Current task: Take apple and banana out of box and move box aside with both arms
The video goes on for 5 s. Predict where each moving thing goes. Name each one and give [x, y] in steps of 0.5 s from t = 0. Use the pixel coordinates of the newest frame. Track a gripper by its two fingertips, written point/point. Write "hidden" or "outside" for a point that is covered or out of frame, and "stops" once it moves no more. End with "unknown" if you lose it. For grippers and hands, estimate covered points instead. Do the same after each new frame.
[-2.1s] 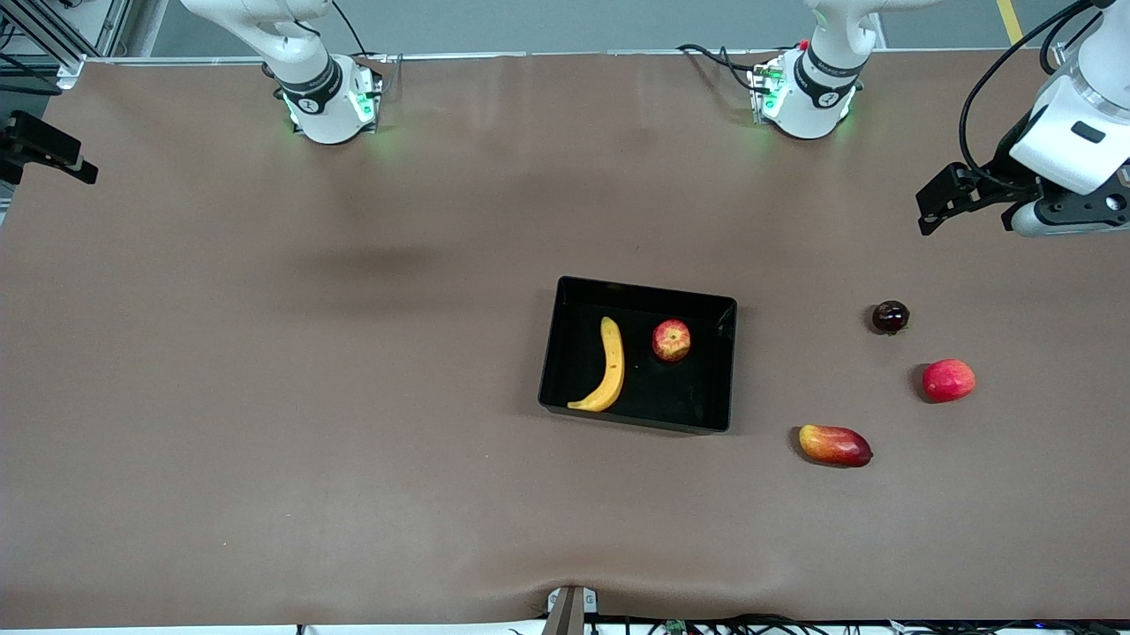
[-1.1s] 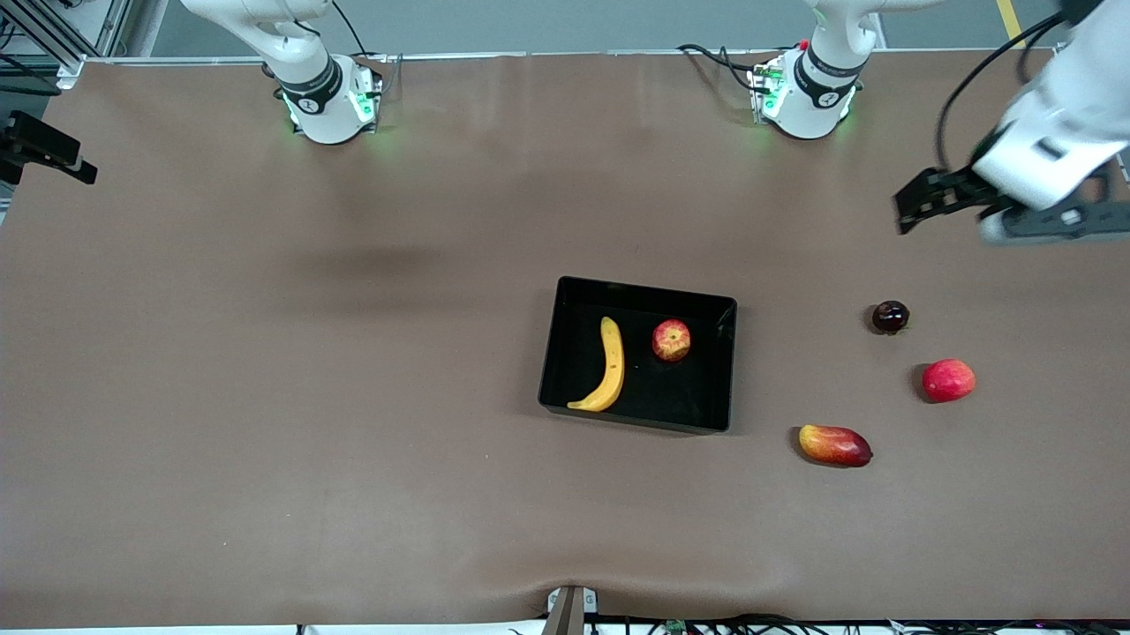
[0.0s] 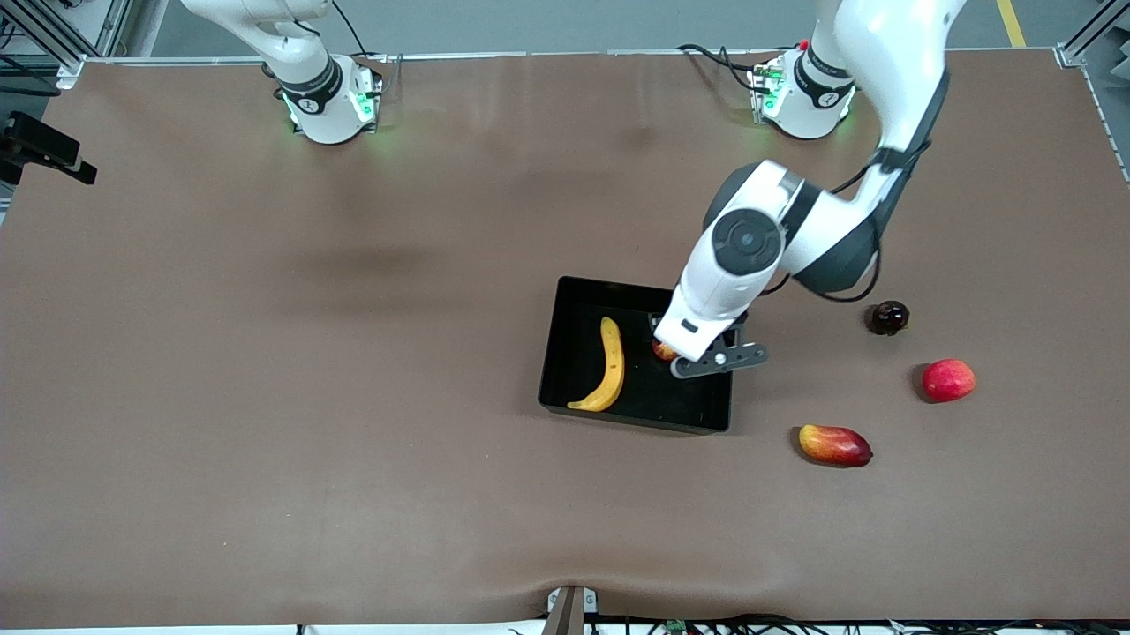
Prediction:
red-yellow apple: [671, 340] hidden hidden hidden [691, 348] [760, 372] [825, 386] [856, 381] stops
robot's left gripper: [658, 339]/[710, 330] [645, 341]/[693, 334] [644, 335]/[691, 329] [647, 333]/[679, 329] [653, 347]/[686, 344] [706, 359]/[744, 351] [813, 376]/[850, 368] [835, 373]/[867, 367] [821, 375]/[861, 367] [826, 378]/[879, 369] [720, 353]/[775, 341]

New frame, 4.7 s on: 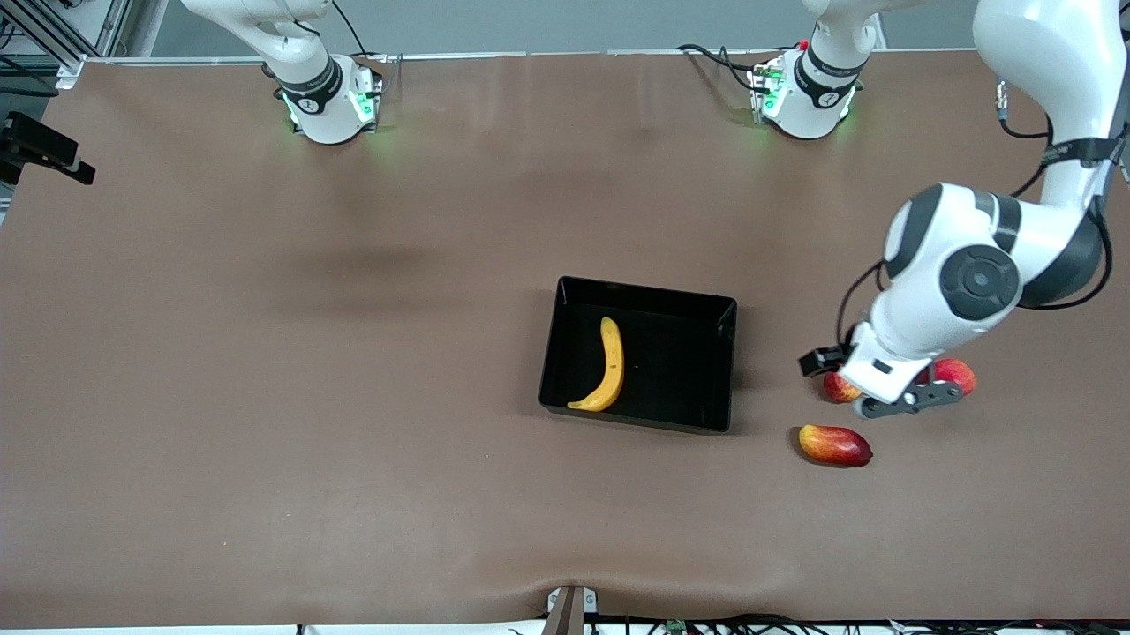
yellow banana: [607, 369] [607, 369] [607, 369] [607, 369] [607, 369] [604, 373] [601, 376] [604, 381] [666, 402] [701, 409] [723, 408]
robot's left gripper: [810, 372]/[866, 361] [669, 344]/[723, 335] [604, 349]/[655, 348] [590, 356]/[638, 360] [583, 361]/[630, 365] [581, 364]/[626, 369] [591, 366]/[612, 368] [601, 382]/[619, 383] [661, 401]/[681, 400] [699, 409]/[720, 407] [709, 401]/[730, 400]
robot's right gripper: [21, 177]/[91, 177] [21, 178]/[91, 178] [20, 183]/[88, 184] [45, 207]/[109, 209] [58, 228]/[119, 231] [96, 268]/[153, 270] [164, 300]/[217, 298] [225, 297]/[276, 296] [315, 296]/[369, 292] [435, 311]/[487, 305] [505, 329]/[555, 326]

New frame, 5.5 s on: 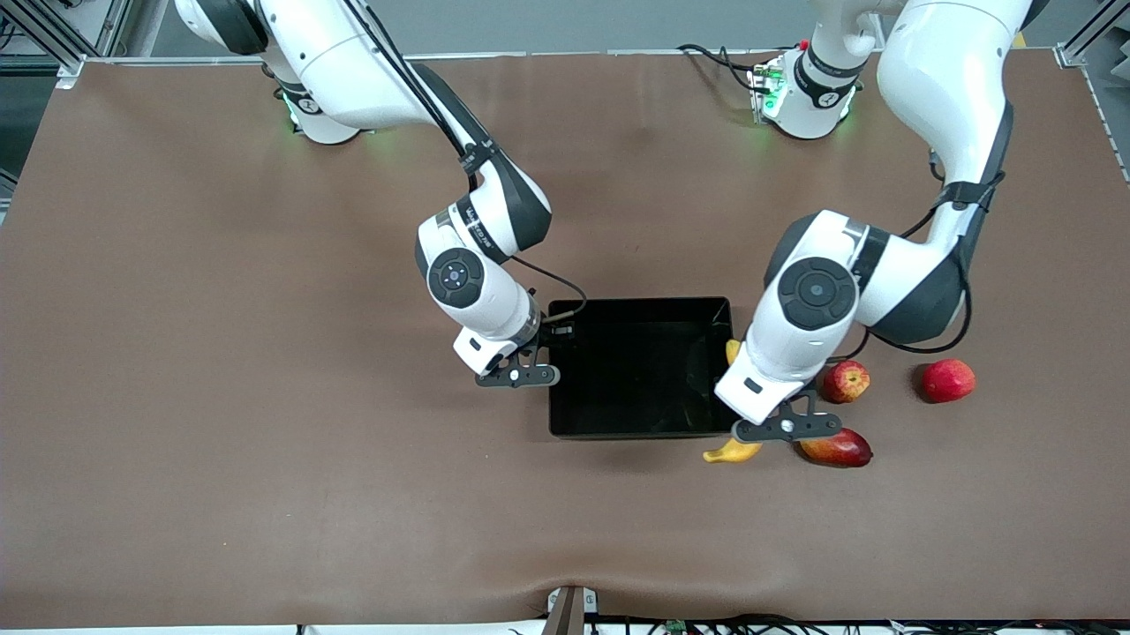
yellow banana: [743, 407] [765, 408] [787, 409] [813, 411] [851, 418] [888, 425] [914, 432] stops
black box: [641, 367] [625, 369] [610, 372] [569, 373] [456, 367] [344, 362] [258, 357] [242, 343] [237, 334] stops
robot's left gripper: [742, 406]/[763, 404] [754, 407]/[775, 406] [764, 408]/[785, 407] [816, 408]/[837, 408] [881, 410]/[902, 410] [920, 425]/[940, 427] [910, 433]/[929, 434] [906, 437]/[934, 438] [910, 439]/[965, 442] [930, 431]/[990, 433] [944, 412]/[1006, 411]
robot's right gripper: [530, 352]/[575, 349] [552, 352]/[564, 351] [549, 355]/[552, 354] [478, 361]/[482, 361] [344, 359]/[347, 359] [222, 348]/[225, 348] [160, 340]/[163, 340] [151, 322]/[154, 322] [155, 311]/[160, 311] [106, 334]/[141, 326] [82, 357]/[138, 351]

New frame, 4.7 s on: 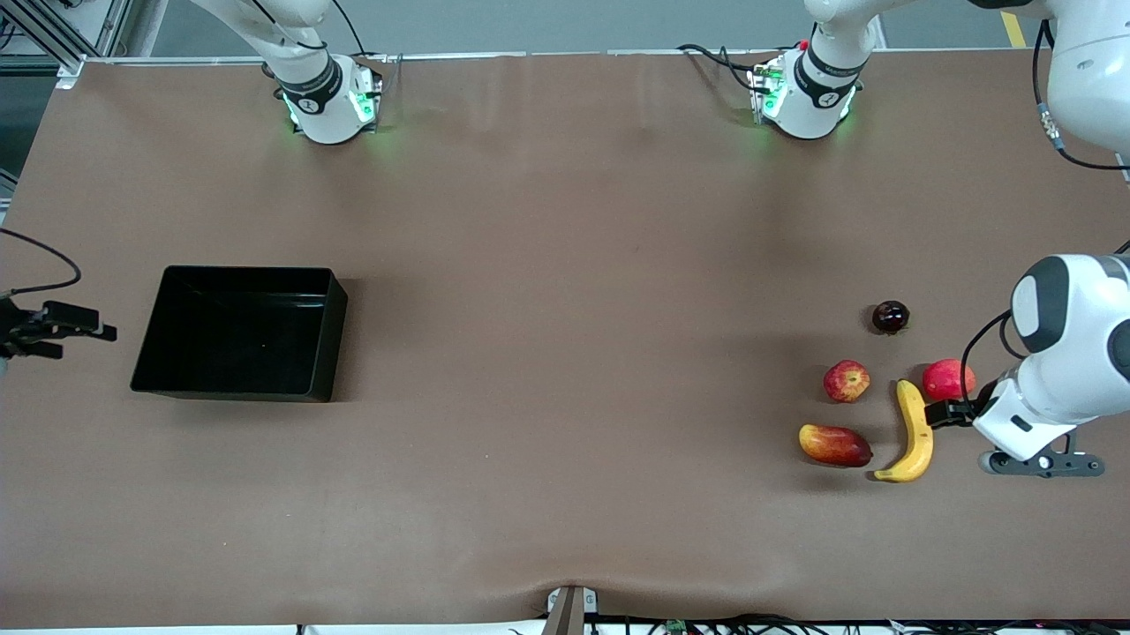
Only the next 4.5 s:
robot's left gripper: [935, 424]/[996, 425] [948, 400]/[1012, 399] [940, 374]/[1008, 372] [960, 359]/[1033, 355] [973, 317]/[1050, 312] [971, 272]/[1050, 266] [955, 253]/[1034, 250] [962, 235]/[1038, 234] [914, 228]/[987, 227] [916, 227]/[989, 225]
robot's right gripper: [62, 353]/[112, 336] [117, 340]/[175, 340] [34, 251]/[104, 251] [12, 191]/[88, 193] [14, 198]/[91, 197] stops

